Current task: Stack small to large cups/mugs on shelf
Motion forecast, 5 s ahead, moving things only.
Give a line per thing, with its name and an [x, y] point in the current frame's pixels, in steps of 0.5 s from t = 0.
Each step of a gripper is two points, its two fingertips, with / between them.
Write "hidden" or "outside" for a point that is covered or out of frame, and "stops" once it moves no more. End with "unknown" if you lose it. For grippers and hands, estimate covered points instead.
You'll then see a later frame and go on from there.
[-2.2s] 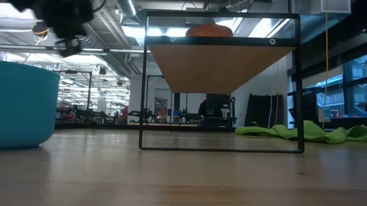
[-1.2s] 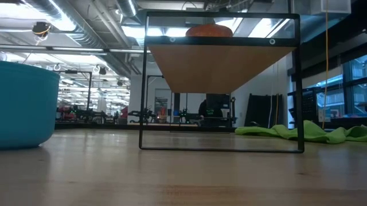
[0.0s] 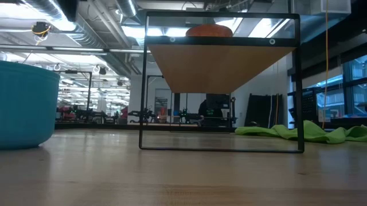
teal mug: [8, 105] [8, 105] [8, 105] [8, 105] [8, 105] [8, 105] [8, 105] [8, 104] [9, 105] [74, 39] [163, 2]
robot's left gripper: [70, 23]/[70, 21] [29, 13]/[26, 10] [26, 48]/[24, 46] [33, 59]/[31, 57] [31, 70]/[30, 69] [22, 69]/[22, 68] [27, 72]/[27, 70] [27, 86]/[26, 83] [25, 97]/[24, 95] [76, 51]/[76, 50] outside

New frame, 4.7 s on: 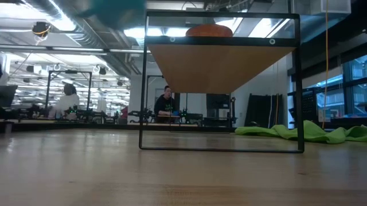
teal mug: [118, 5] [193, 0] [207, 12] [213, 17] [217, 19] [220, 20] stops
robot's left gripper: [114, 8]/[114, 8] outside [206, 11]/[206, 11] [214, 17]/[214, 16] [217, 24]/[217, 22] [218, 25]/[218, 22] outside outside outside outside outside

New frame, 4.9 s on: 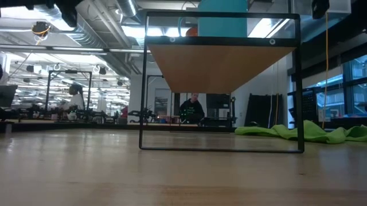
robot's left gripper: outside [100, 12]/[98, 7] [99, 24]/[96, 19] [99, 36]/[96, 31] [100, 48]/[98, 43] stops
robot's right gripper: outside outside outside outside/[288, 1] outside/[288, 2] outside/[300, 8] [304, 5]/[298, 16] [302, 9]/[295, 21] [308, 5]/[298, 18] [314, 2]/[301, 16] [312, 4]/[300, 18]

